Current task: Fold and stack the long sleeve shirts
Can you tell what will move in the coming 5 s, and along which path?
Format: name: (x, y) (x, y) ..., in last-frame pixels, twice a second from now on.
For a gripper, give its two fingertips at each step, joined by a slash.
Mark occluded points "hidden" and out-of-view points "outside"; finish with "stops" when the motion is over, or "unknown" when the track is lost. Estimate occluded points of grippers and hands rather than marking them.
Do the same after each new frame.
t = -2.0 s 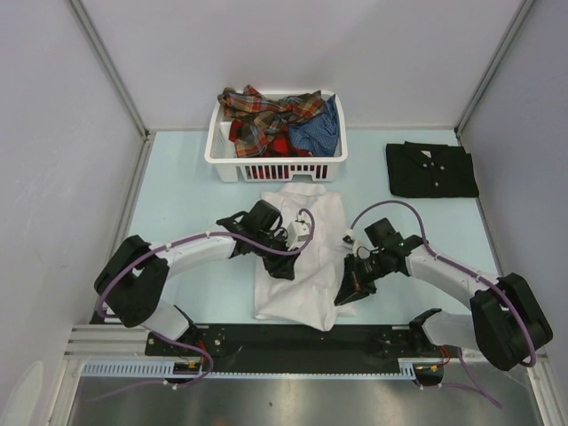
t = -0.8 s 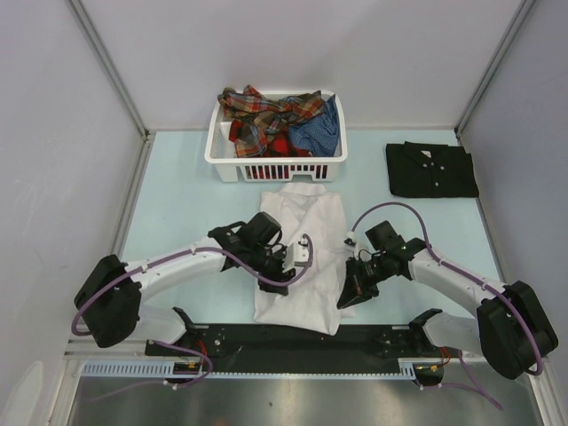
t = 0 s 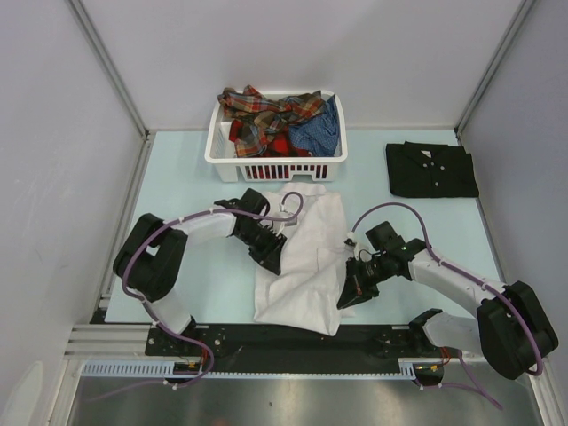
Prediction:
robot's left gripper: (276, 269)/(280, 273) (284, 282)/(286, 284) (294, 292)/(295, 294) (287, 284)/(290, 294) (261, 251)/(272, 266) (248, 239)/(258, 256) (275, 267)/(279, 285) (291, 299)/(299, 301) (275, 302)/(286, 292) (272, 247)/(282, 256) (287, 302)/(285, 324)
robot's right gripper: (338, 307)/(338, 307) (338, 307)/(338, 307) (337, 306)/(337, 306) (336, 303)/(336, 303) (309, 272)/(310, 273) (296, 239)/(304, 246) (325, 244)/(331, 248) (308, 304)/(319, 308) (317, 304)/(331, 316) (305, 261)/(311, 264) (298, 266)/(300, 267)

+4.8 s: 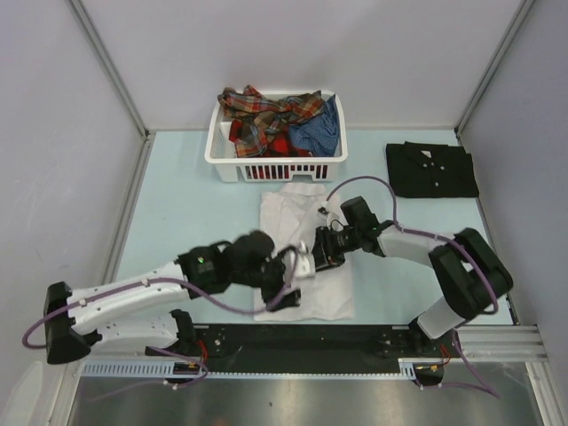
white long sleeve shirt: (304, 255) (304, 255) (304, 255) (304, 261) (306, 268) (307, 270) (307, 270) (307, 272) (307, 265) (306, 258) (305, 256)
robot's left gripper: (297, 276)/(300, 303) (292, 309)/(289, 328) (290, 313)/(288, 323) (292, 323)/(292, 323) (294, 316)/(292, 322) (306, 334)/(302, 348) (306, 341)/(306, 341) (299, 339)/(299, 339) (296, 280)/(296, 280) (300, 252)/(300, 252) (289, 236)/(290, 242)
robot's right gripper: (304, 270)/(307, 271) (298, 265)/(299, 265) (301, 268)/(302, 268) (297, 278)/(298, 278) (305, 285)/(307, 285) (306, 282)/(307, 283) (306, 283)/(307, 283) (305, 298)/(306, 298) (319, 241)/(328, 240) (346, 234)/(356, 237) (346, 231)/(355, 233)

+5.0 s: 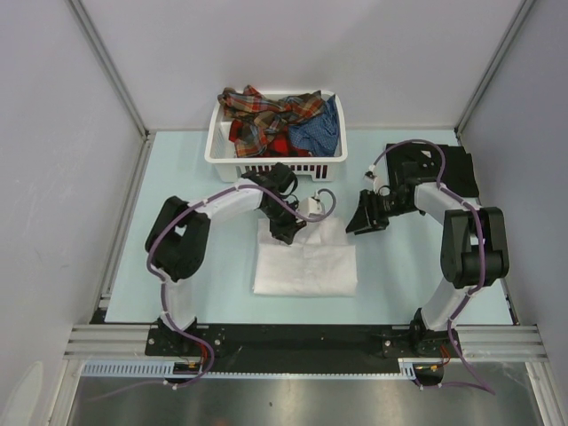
white long sleeve shirt: (305, 256) (305, 256) (301, 260) (293, 269) (294, 270) (294, 270) (294, 269) (295, 264) (294, 257) (293, 254) (293, 250)
robot's left gripper: (291, 238)/(291, 242) (260, 224)/(270, 234) (259, 265)/(259, 265) (245, 275)/(248, 276) (269, 245)/(270, 264) (284, 258)/(281, 274) (285, 265)/(285, 265) (286, 233)/(286, 233) (285, 229)/(285, 229) (285, 224)/(285, 224) (285, 213)/(285, 213)
robot's right gripper: (346, 231)/(354, 232) (342, 248)/(353, 248) (334, 271)/(334, 271) (324, 287)/(331, 285) (318, 229)/(323, 229) (293, 229)/(296, 230) (296, 232)/(299, 232) (297, 231)/(300, 231) (298, 220)/(301, 220) (300, 223)/(302, 222) (301, 218)/(306, 216)

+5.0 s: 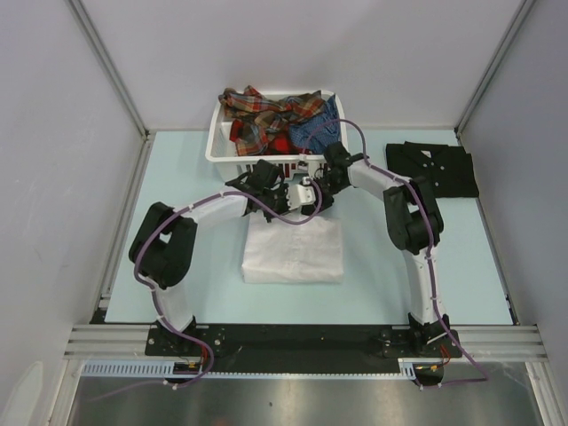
robot's left gripper: (285, 213)/(285, 213) (286, 217)/(286, 217) (273, 184)/(287, 205) (281, 262)/(291, 261) (267, 268)/(277, 257) (266, 247)/(274, 245) (270, 232)/(279, 223) (276, 225)/(286, 223) (269, 222)/(278, 213) (270, 251)/(279, 250) (265, 272)/(277, 264)
robot's right gripper: (302, 218)/(307, 216) (333, 200)/(341, 198) (323, 226)/(333, 225) (298, 271)/(307, 270) (309, 269)/(318, 277) (313, 240)/(322, 246) (312, 229)/(321, 239) (301, 217)/(311, 224) (307, 217)/(317, 224) (291, 253)/(300, 255) (309, 264)/(319, 273)

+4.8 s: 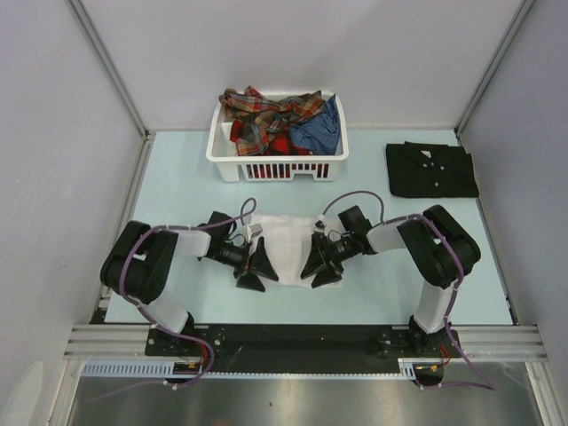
white long sleeve shirt: (295, 250) (295, 250) (296, 250) (296, 250) (302, 245) (304, 243) (304, 243) (307, 257) (313, 268) stops
robot's left gripper: (265, 288)/(278, 278) (246, 214)/(262, 223) (238, 195)/(259, 215) (237, 206)/(258, 222) (230, 204)/(252, 218) (212, 215)/(234, 214) (205, 221)/(226, 217) (214, 230)/(232, 225) (261, 253)/(273, 248) (246, 239)/(258, 231) (234, 248)/(250, 238)
robot's right gripper: (302, 276)/(312, 285) (328, 251)/(340, 258) (340, 248)/(354, 251) (338, 269)/(347, 272) (355, 232)/(360, 233) (311, 253)/(318, 239) (287, 293)/(290, 278) (307, 299)/(307, 299) (342, 316)/(342, 314) (297, 294)/(298, 278) (282, 311)/(282, 298)

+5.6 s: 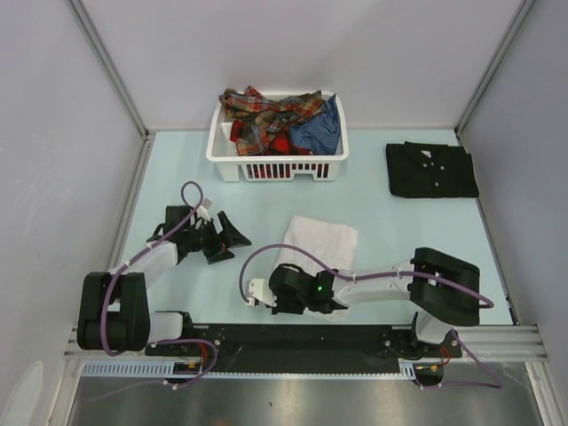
white long sleeve shirt: (315, 270) (325, 259) (325, 257) (324, 257) (285, 247) (268, 252) (286, 253) (299, 253) (300, 253) (302, 254) (288, 271)
robot's left gripper: (234, 254)/(250, 242) (247, 254)/(261, 241) (274, 260)/(286, 242) (295, 251)/(300, 244) (264, 229)/(264, 229) (251, 210)/(251, 210) (321, 253)/(321, 253) (303, 217)/(330, 227) (242, 205)/(269, 207) (225, 213)/(249, 216) (196, 211)/(222, 213)
robot's right gripper: (284, 303)/(284, 303) (293, 284)/(293, 284) (299, 277)/(299, 277) (296, 274)/(296, 274) (307, 275)/(321, 251) (334, 235)/(354, 238) (344, 253)/(358, 273) (341, 253)/(353, 272) (331, 250)/(331, 251) (334, 237)/(334, 237) (303, 251)/(303, 251)

